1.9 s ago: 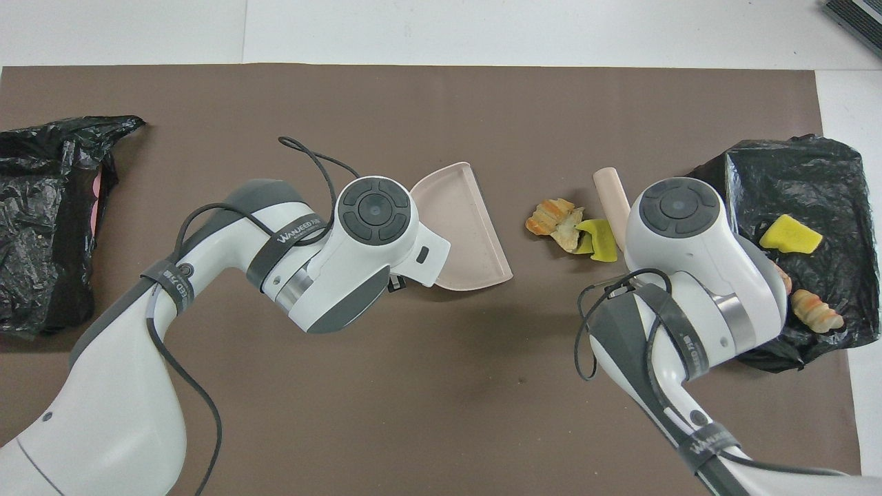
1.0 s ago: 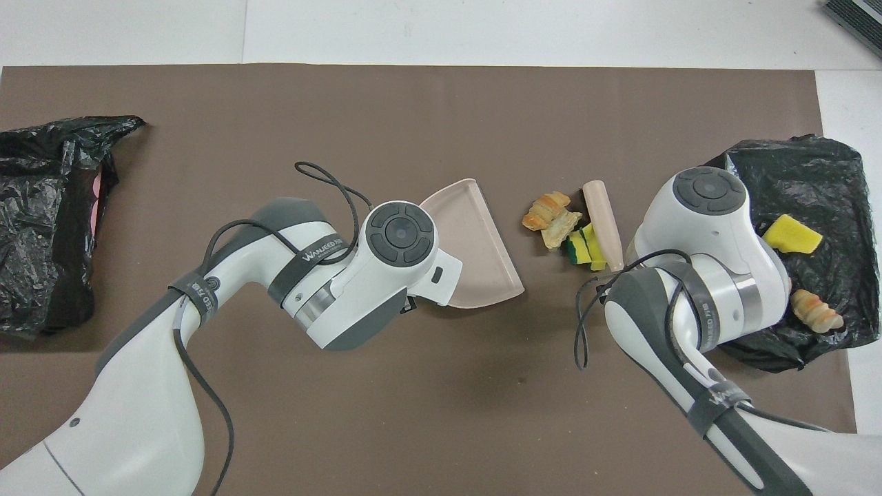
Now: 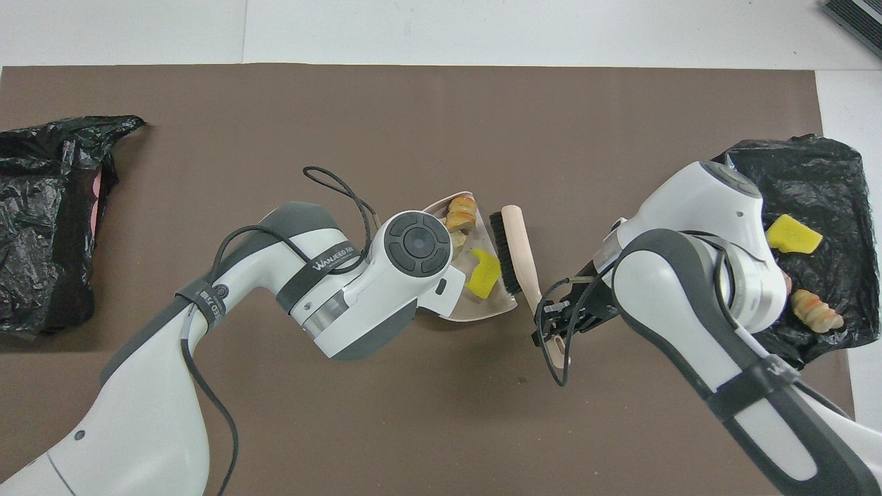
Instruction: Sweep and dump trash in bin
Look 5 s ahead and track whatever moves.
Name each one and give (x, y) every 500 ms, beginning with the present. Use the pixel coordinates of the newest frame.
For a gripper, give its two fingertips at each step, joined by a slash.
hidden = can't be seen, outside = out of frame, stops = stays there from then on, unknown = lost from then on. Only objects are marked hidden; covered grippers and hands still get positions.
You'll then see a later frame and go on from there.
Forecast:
beige dustpan: (449, 262) (442, 261) (423, 253) (407, 246) (362, 231) (265, 219) (143, 210) (33, 216) hidden hidden hidden
beige hand brush: (529, 282) (565, 260) (535, 275) (537, 283) (505, 341) (480, 380) (459, 407) (467, 409) stops
striped croissant: (460, 214) (458, 213) (446, 203) (436, 199) (397, 184) (300, 171) (177, 160) (47, 171) hidden hidden hidden
pale bread piece: (451, 237) (445, 237) (424, 222) (412, 216) (369, 202) (272, 191) (150, 182) (21, 198) hidden hidden (40, 183)
yellow-green sponge: (484, 273) (478, 272) (460, 265) (445, 261) (403, 248) (304, 239) (180, 233) (57, 249) hidden hidden hidden
small yellow-green sponge: hidden hidden hidden (390, 266) (345, 252) (250, 241) (133, 232) (14, 248) hidden hidden hidden
robot's left gripper: (386, 294)/(380, 278) (377, 288)/(372, 272) (354, 273)/(350, 256) (338, 264)/(335, 247) (291, 251)/(288, 233) (204, 232)/(203, 213) (69, 230)/(68, 210) outside outside outside outside
robot's right gripper: (549, 338)/(537, 339) (594, 311)/(581, 316) (566, 324)/(553, 329) (556, 338)/(542, 339) (514, 401)/(498, 401) (487, 462)/(471, 462) (469, 469)/(454, 470) (477, 469)/(462, 469) (480, 466)/(452, 466) (479, 451)/(426, 452) (546, 376)/(490, 368)

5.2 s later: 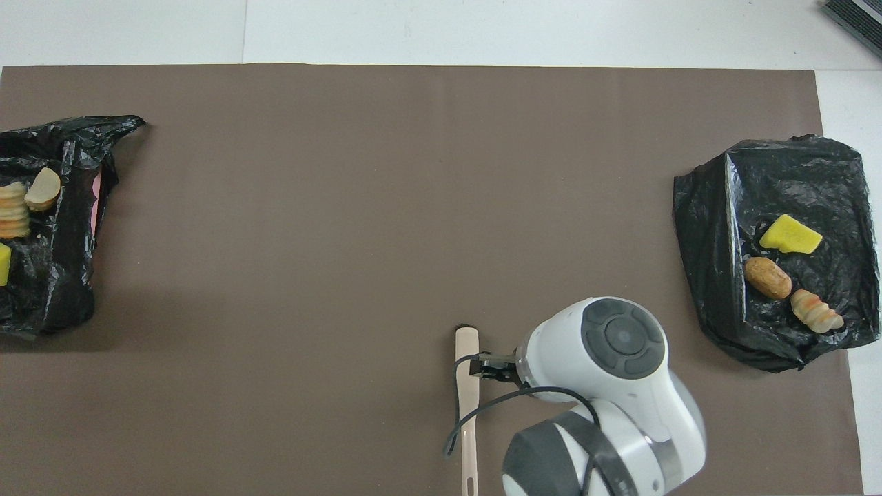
beige dustpan: hidden hidden hidden (96, 187) (208, 185) (313, 183) (385, 181) (416, 175) (434, 169) (449, 181) (460, 193)
robot's left gripper: outside outside outside (60, 237)/(48, 219) (196, 250)/(180, 237) (318, 260)/(299, 254) (396, 241)/(377, 241) (431, 236)/(413, 236) (444, 231)/(426, 232) (462, 243)/(445, 243) (469, 250)/(452, 250)
robot's right gripper: (571, 343)/(513, 337) (641, 284)/(579, 275) (777, 252)/(704, 246) (872, 252)/(789, 243) (865, 263)/(783, 255) (867, 263)/(784, 255) (868, 263)/(786, 255) (873, 263)/(790, 254) stops

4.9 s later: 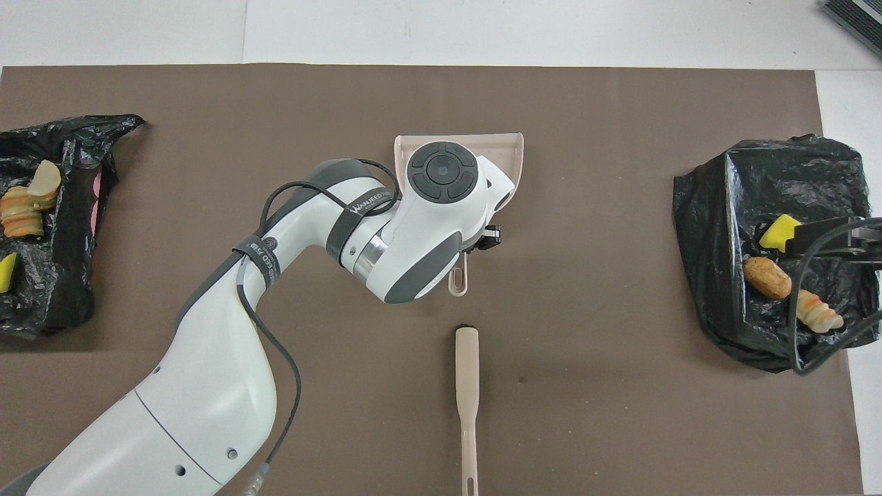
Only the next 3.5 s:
robot's left gripper: (469, 250)/(452, 250) (469, 250)/(453, 250) (480, 248)/(438, 249) (434, 231)/(379, 232) (357, 224)/(296, 221) (237, 231)/(166, 225) (99, 252)/(16, 243) (57, 249)/outside

